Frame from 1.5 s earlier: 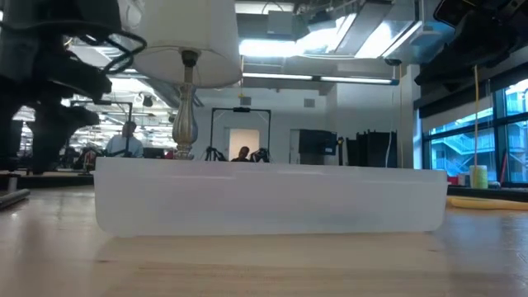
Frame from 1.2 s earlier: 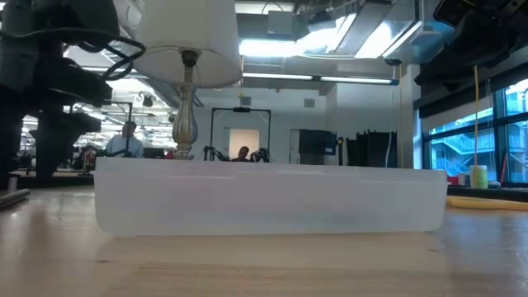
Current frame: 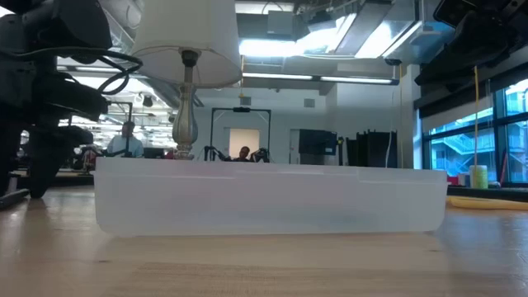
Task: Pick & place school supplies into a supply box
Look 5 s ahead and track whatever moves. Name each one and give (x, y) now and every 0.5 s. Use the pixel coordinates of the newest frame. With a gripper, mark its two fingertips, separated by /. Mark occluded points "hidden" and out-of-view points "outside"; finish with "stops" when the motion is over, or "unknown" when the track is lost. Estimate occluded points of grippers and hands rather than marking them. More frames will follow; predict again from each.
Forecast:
dark gray marker: (10, 199) (16, 200) (51, 196) (81, 138) (111, 79) (259, 69) hidden hidden hidden hidden hidden
robot's left gripper: (31, 202)/outside (12, 203)/outside outside (4, 194)/outside (79, 105)/(73, 100) (228, 86)/(227, 81) (230, 172)/(231, 169) (217, 189)/(220, 186) (217, 190)/(222, 185) (244, 61)/(249, 40) outside
robot's right gripper: (424, 63)/(418, 72) (425, 63)/(418, 72) (425, 63)/(418, 72) (425, 63)/(418, 72) (424, 63)/(417, 72) (424, 63)/(417, 71) (428, 69)/(421, 77) (430, 72)/(422, 80) (429, 72)/(422, 80) (425, 64)/(418, 72) (417, 56)/(410, 64)

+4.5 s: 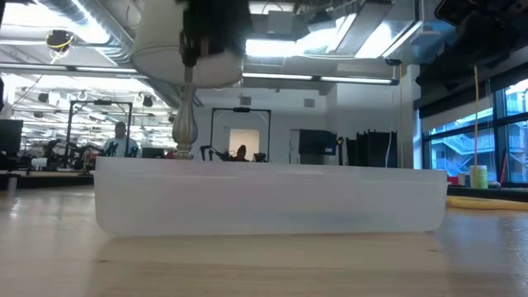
robot's left gripper: (244, 61)/(249, 40) outside outside outside (197, 82)/(213, 74) (174, 123)/(184, 118) (187, 141)/(192, 129) (183, 146)/(193, 134) (178, 166)/(192, 162) (185, 179)/(199, 179) (183, 191)/(196, 193)
robot's right gripper: (425, 64)/(418, 72) (417, 56)/(410, 64) (417, 57)/(411, 65) (420, 62)/(413, 69) (419, 67)/(412, 72) (411, 69)/(407, 74) (411, 69)/(407, 74) (411, 70)/(407, 75) stops

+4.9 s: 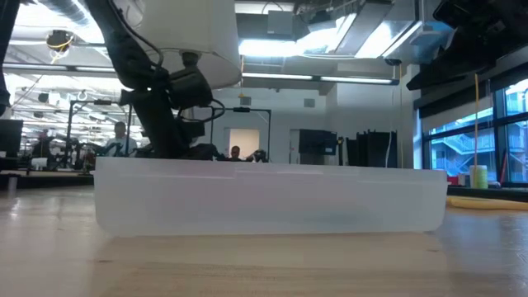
black pen: hidden hidden hidden (241, 134) (254, 117) hidden hidden hidden hidden hidden hidden
robot's left gripper: (183, 189)/(196, 192) (185, 194)/(191, 195) (188, 194)/(189, 194) (204, 169)/(204, 169) (234, 85)/(234, 83) (226, 138)/(227, 136) (215, 171)/(216, 170) (212, 173)/(215, 168) (224, 90)/(226, 75) (183, 31)/outside (94, 85)/(54, 67)

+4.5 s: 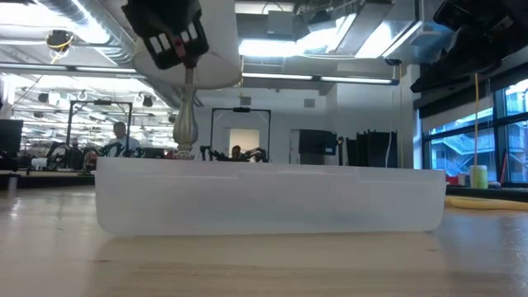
yellow mechanical pencil: hidden hidden hidden hidden hidden hidden hidden hidden hidden (2, 218) (10, 195)
robot's left gripper: (183, 31)/outside (94, 85)/(54, 67) outside outside outside outside outside outside outside outside outside

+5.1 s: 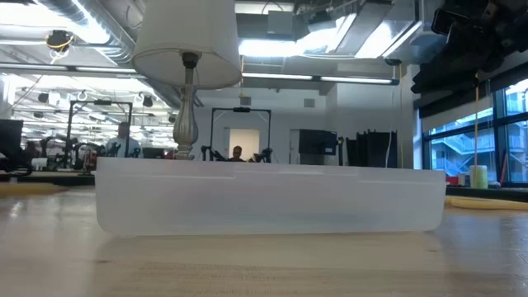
yellow mechanical pencil: (12, 189) (124, 146) (235, 103) hidden hidden hidden hidden hidden hidden hidden hidden
robot's left gripper: outside outside (171, 97)/(171, 96) (205, 162)/(205, 162) (179, 180)/(179, 180) (149, 183)/(149, 182) (165, 168)/(167, 160) (245, 50)/(249, 40) (253, 40)/(258, 33) (257, 37)/(262, 30) (261, 34)/(266, 26)
robot's right gripper: (415, 72)/(413, 81) (415, 73)/(414, 82) (417, 75)/(415, 84) (427, 93)/(425, 99) (427, 93)/(425, 99) (429, 91)/(427, 99) (434, 89)/(430, 97) (424, 79)/(425, 93) (412, 112)/(420, 127) (405, 163)/(412, 166) (406, 189)/(411, 188)

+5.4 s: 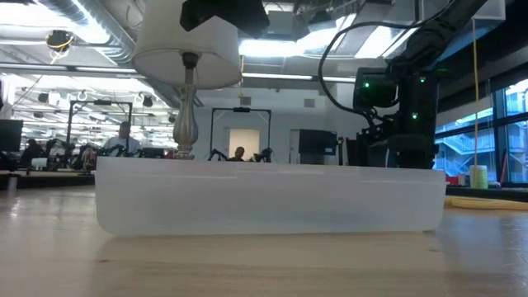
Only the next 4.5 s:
yellow mechanical pencil: (448, 200) (447, 199) (444, 183) (382, 87) (311, 45) (289, 96) (280, 152) (279, 153) hidden hidden
robot's left gripper: (261, 34)/(266, 26) (261, 34)/(266, 27) (259, 27)/(264, 19) outside outside outside outside stops
robot's right gripper: (410, 197)/(414, 195) (411, 196)/(413, 196) (410, 180)/(411, 180) (352, 81)/(353, 86) outside (242, 46)/(237, 54) (244, 123)/(239, 127) (243, 124)/(238, 127) (256, 152)/(250, 155) (258, 151)/(249, 155)

